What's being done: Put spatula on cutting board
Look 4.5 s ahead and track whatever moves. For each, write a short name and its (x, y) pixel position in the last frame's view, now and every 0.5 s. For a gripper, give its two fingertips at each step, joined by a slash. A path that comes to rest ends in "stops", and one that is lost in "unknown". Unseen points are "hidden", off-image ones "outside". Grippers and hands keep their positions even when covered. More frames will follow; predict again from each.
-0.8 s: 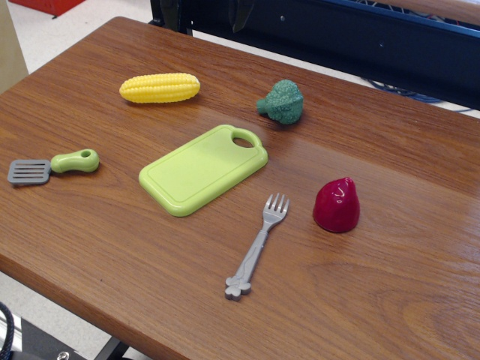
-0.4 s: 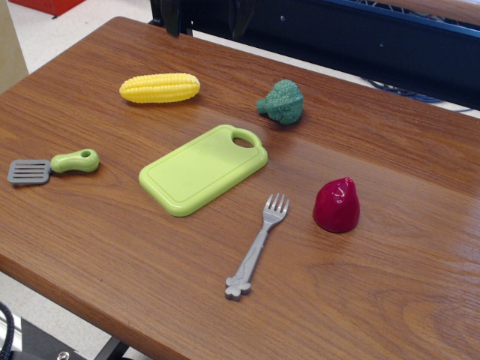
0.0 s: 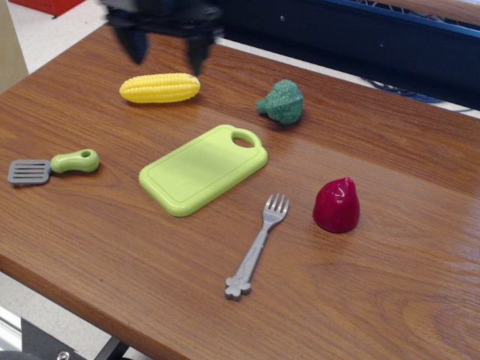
green-handled gray spatula: (54, 166) (54, 166) (54, 166) (54, 166) (54, 166) (103, 159) (153, 151) (202, 143) (200, 147) (193, 159)
black robot gripper: (138, 63)/(197, 74) (108, 91)/(146, 108) (77, 119)/(96, 143) (69, 140)/(79, 165) (76, 156)/(85, 180) (118, 146)/(134, 165) (160, 136)/(183, 151) (202, 126)/(232, 136) (199, 129)/(229, 139) (193, 142)/(221, 155)

